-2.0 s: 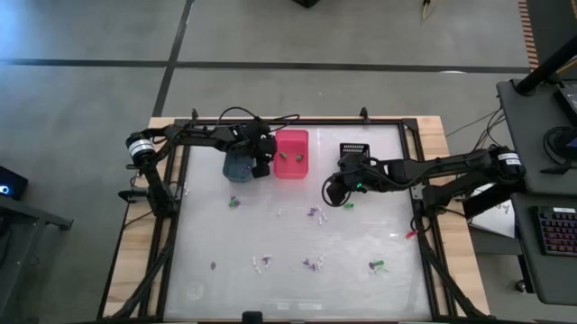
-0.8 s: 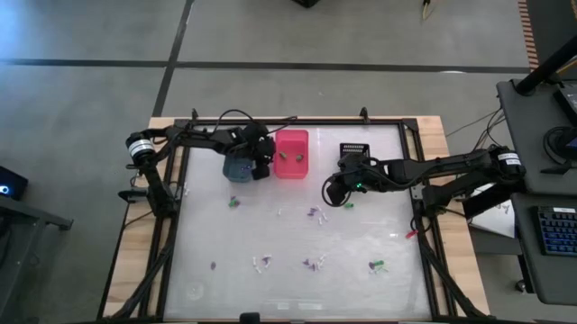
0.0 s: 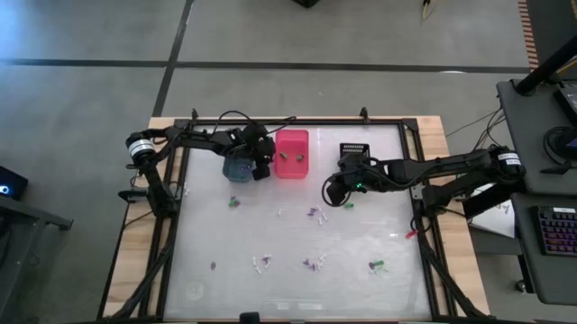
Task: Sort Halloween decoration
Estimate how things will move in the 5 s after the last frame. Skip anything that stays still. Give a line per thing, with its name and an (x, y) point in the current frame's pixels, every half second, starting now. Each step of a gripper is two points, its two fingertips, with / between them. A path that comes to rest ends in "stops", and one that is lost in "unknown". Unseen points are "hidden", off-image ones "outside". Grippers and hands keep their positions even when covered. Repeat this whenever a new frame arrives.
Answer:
robot's left gripper: (273, 157)/(273, 161) (273, 159)/(273, 159) (273, 158)/(273, 158) (269, 150)/(269, 150) (249, 150)/(249, 150) (239, 148)/(241, 151) (250, 155)/(252, 159) (256, 157)/(258, 161) (255, 159)/(256, 163) (259, 163)/(261, 167) (261, 168)/(262, 172)
robot's right gripper: (329, 179)/(332, 177) (329, 179)/(332, 177) (329, 180)/(332, 177) (329, 180)/(332, 177) (329, 181)/(332, 178) (329, 186)/(332, 183) (337, 195)/(340, 192) (351, 206)/(351, 201) (352, 211)/(352, 203) (351, 209)/(351, 208) (335, 206)/(335, 206)

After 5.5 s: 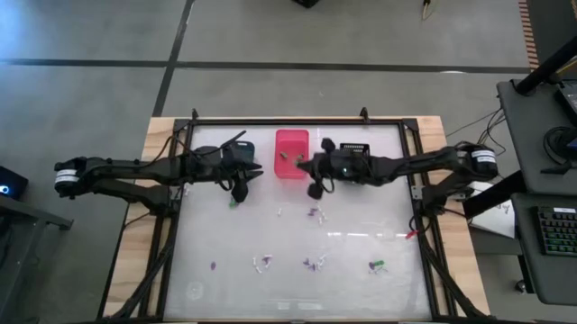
small green decoration: (296, 163) (294, 151) (291, 161) stops
robot's left gripper: (262, 168)/(263, 172) (262, 168)/(263, 172) (263, 171)/(264, 175) (265, 198)/(266, 202) (272, 207)/(273, 211) (280, 213)/(282, 217) (277, 208)/(281, 216) (277, 210)/(279, 213) (277, 208)/(281, 215) (279, 209)/(282, 214) (280, 212)/(280, 212)
robot's right gripper: (297, 164)/(297, 164) (295, 152)/(296, 151) (296, 152)/(298, 149) (305, 172)/(307, 169) (313, 191)/(314, 187) stops

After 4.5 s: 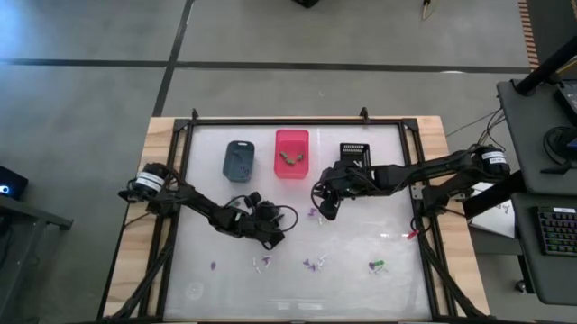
small white bone: (279, 212) (283, 209) (286, 207) (276, 202) (279, 192) (281, 189) stops
robot's left gripper: (279, 209)/(282, 214) (280, 212)/(280, 212) (286, 208)/(286, 208) (275, 203)/(275, 203) (278, 192)/(278, 192) (282, 189)/(282, 189) stops
robot's right gripper: (314, 193)/(315, 190) (314, 195)/(315, 192) (306, 208)/(306, 204) (297, 215)/(297, 210) (296, 203)/(296, 198) (295, 200)/(295, 197) (291, 200)/(292, 190) (280, 195)/(283, 183) (276, 193)/(279, 181) stops

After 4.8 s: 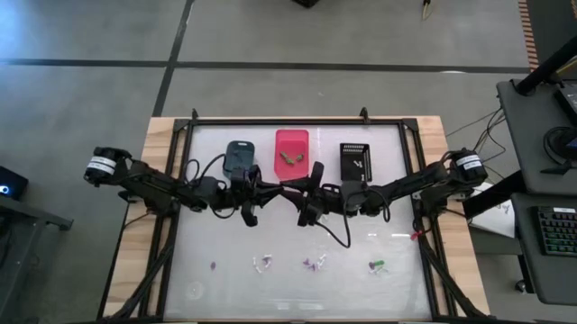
small white bone: (283, 186) (283, 185) (283, 185) (288, 177) (311, 145) hidden hidden hidden hidden hidden hidden
robot's left gripper: (283, 186)/(283, 186) (283, 185)/(283, 186) (283, 183)/(283, 188) (284, 181)/(284, 188) (274, 180)/(275, 188) (274, 181)/(275, 190) (274, 181)/(275, 190) (273, 188)/(274, 196) (247, 198)/(251, 205) (240, 201)/(245, 208) (236, 201)/(241, 208)
robot's right gripper: (279, 191)/(280, 184) (280, 189)/(281, 184) (280, 187)/(281, 182) (283, 180)/(285, 175) (306, 144)/(309, 140) (345, 141)/(347, 139) (348, 150)/(351, 149) (337, 150)/(341, 148) (319, 162)/(321, 160) stops

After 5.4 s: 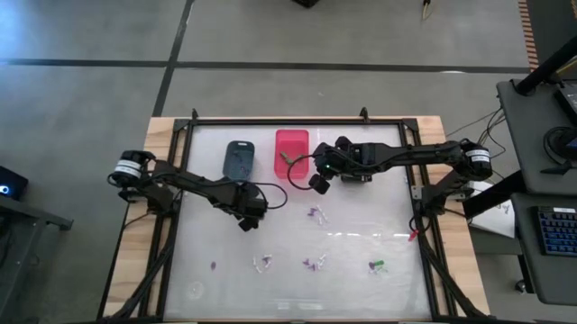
robot's left gripper: (237, 200)/(241, 206) (236, 202)/(238, 205) (236, 202)/(238, 205) (238, 203)/(238, 203) (247, 196)/(247, 196) (235, 153)/(235, 153) (233, 153)/(235, 156) (243, 156)/(246, 160) (263, 164)/(265, 169) (267, 162)/(269, 167) (272, 158)/(274, 164)
robot's right gripper: (318, 165)/(320, 163) (318, 165)/(320, 163) (318, 166)/(320, 163) (318, 166)/(320, 163) (318, 165)/(320, 163) (318, 166)/(320, 163) (318, 166)/(320, 163) (314, 185)/(316, 182) (323, 221)/(325, 219) (364, 250)/(365, 247) (384, 267)/(383, 264)

